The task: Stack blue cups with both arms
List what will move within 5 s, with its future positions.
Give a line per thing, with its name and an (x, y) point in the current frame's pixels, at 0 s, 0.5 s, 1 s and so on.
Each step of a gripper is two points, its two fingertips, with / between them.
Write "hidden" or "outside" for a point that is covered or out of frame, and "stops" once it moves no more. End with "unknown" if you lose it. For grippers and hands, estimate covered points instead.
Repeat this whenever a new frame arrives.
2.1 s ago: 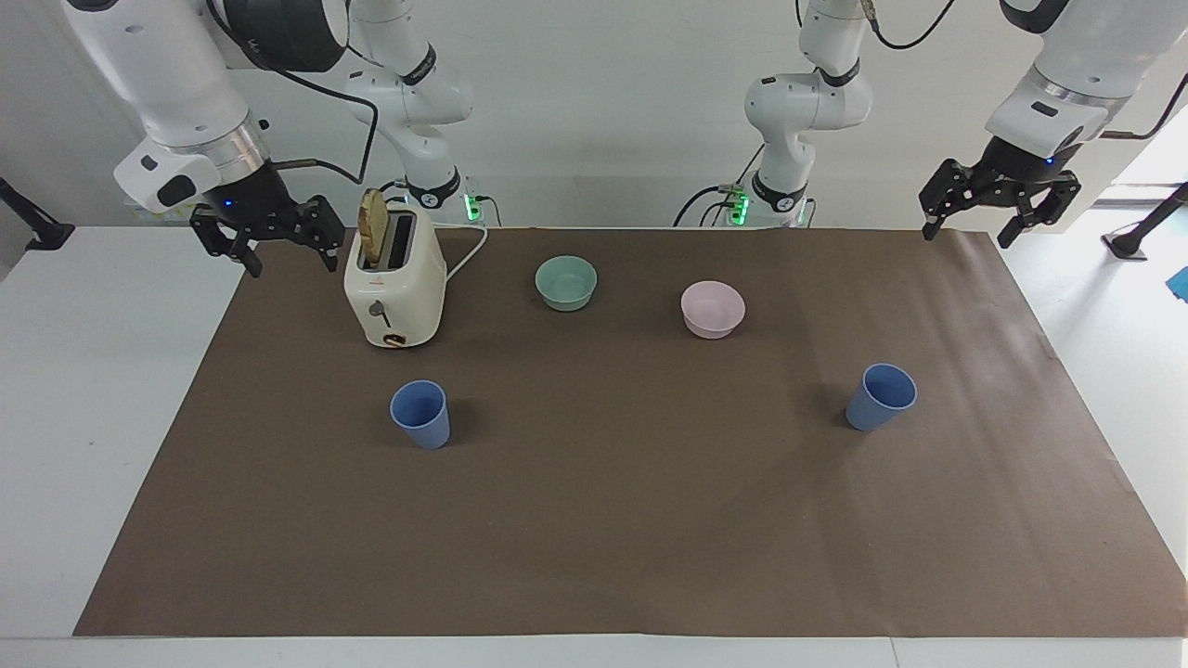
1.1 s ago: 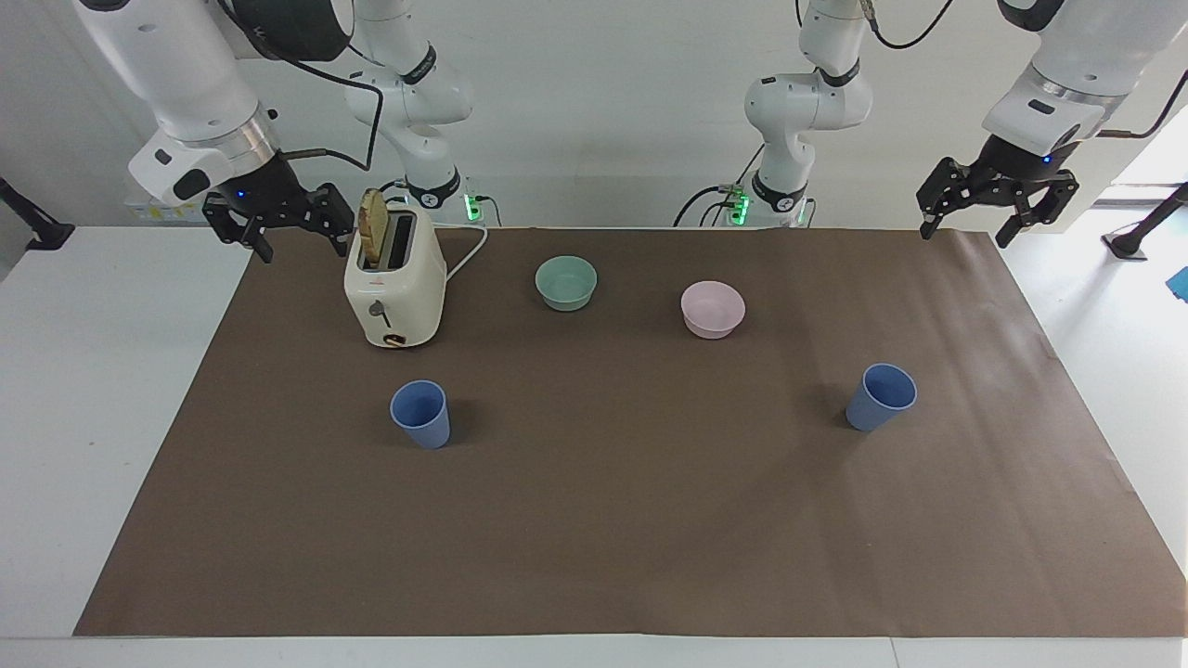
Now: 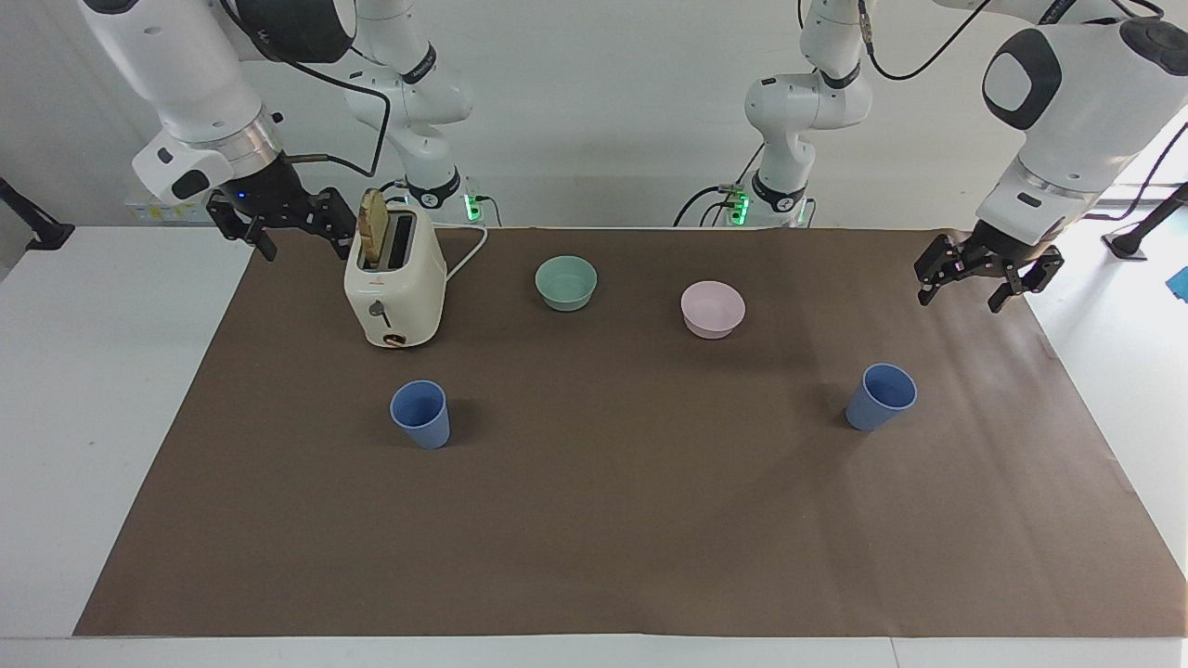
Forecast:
blue cup: (882, 397) (882, 397) (882, 397) (881, 397) (850, 392) (721, 371) (654, 347) stops
left gripper: (271, 260)/(347, 258) (269, 270)/(344, 268) (267, 271)/(342, 269) (267, 271)/(342, 269) (268, 272)/(342, 270) (269, 279)/(343, 277) (266, 309)/(336, 309) (283, 347)/(348, 348) (306, 364)/(366, 367) (333, 379)/(390, 382) (363, 395)/(403, 396)
right gripper: (924, 304)/(993, 312) (902, 341)/(964, 348) (894, 379)/(937, 384) (898, 389)/(912, 393) (872, 384)/(879, 388) (740, 360)/(747, 365) (667, 335)/(678, 340) (670, 334)/(707, 339) (733, 321)/(794, 324) (848, 317)/(912, 323) (912, 308)/(980, 315)

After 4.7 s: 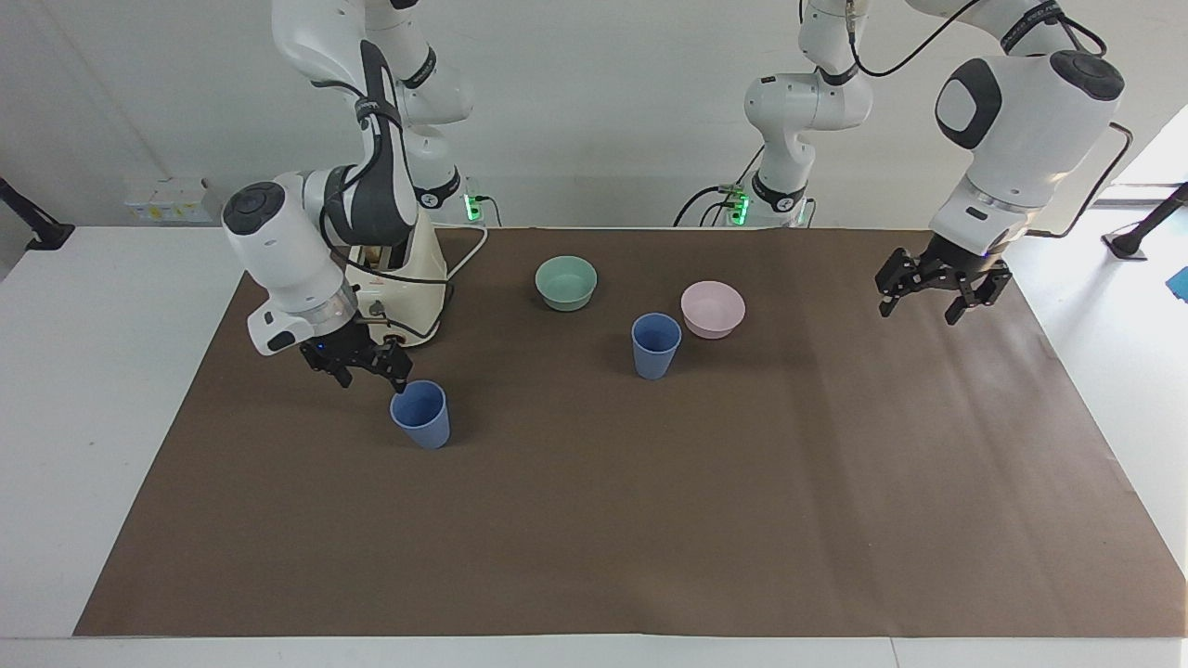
blue cup: (419, 414) (421, 414) (425, 411) (451, 393) (548, 334) (627, 289) (653, 298) (658, 318) (658, 325) (656, 332) (653, 338)
left gripper: (345, 386)/(401, 392) (374, 400)/(405, 399) (402, 409)/(411, 402) (425, 389)/(434, 384) (519, 330)/(528, 325) (598, 285)/(607, 280) (627, 294)/(636, 288) (632, 312)/(641, 306) (632, 318)/(641, 313) (626, 322)/(652, 318) (593, 316)/(648, 315)
right gripper: (884, 315)/(950, 323) (930, 303)/(999, 311) (969, 289)/(1040, 297) (962, 263)/(1039, 275) (936, 251)/(1014, 266) stops

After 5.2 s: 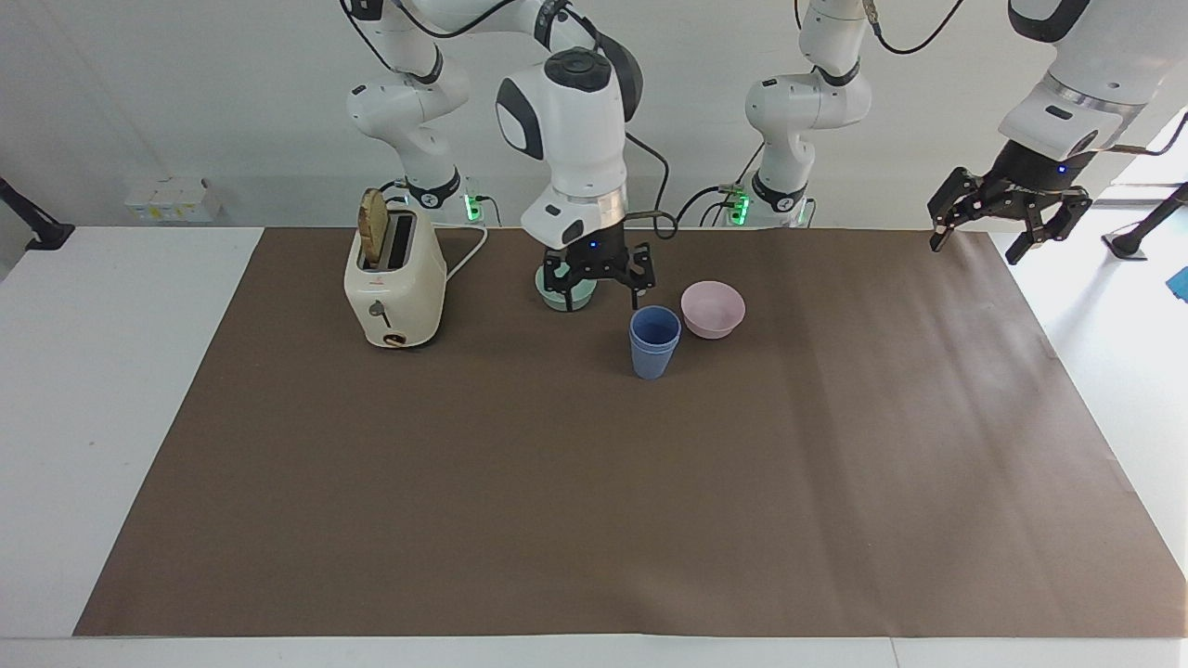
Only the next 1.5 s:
left gripper: (568, 310)/(635, 308) (399, 278)/(473, 273) (305, 229)/(381, 228) (290, 225)/(366, 225)

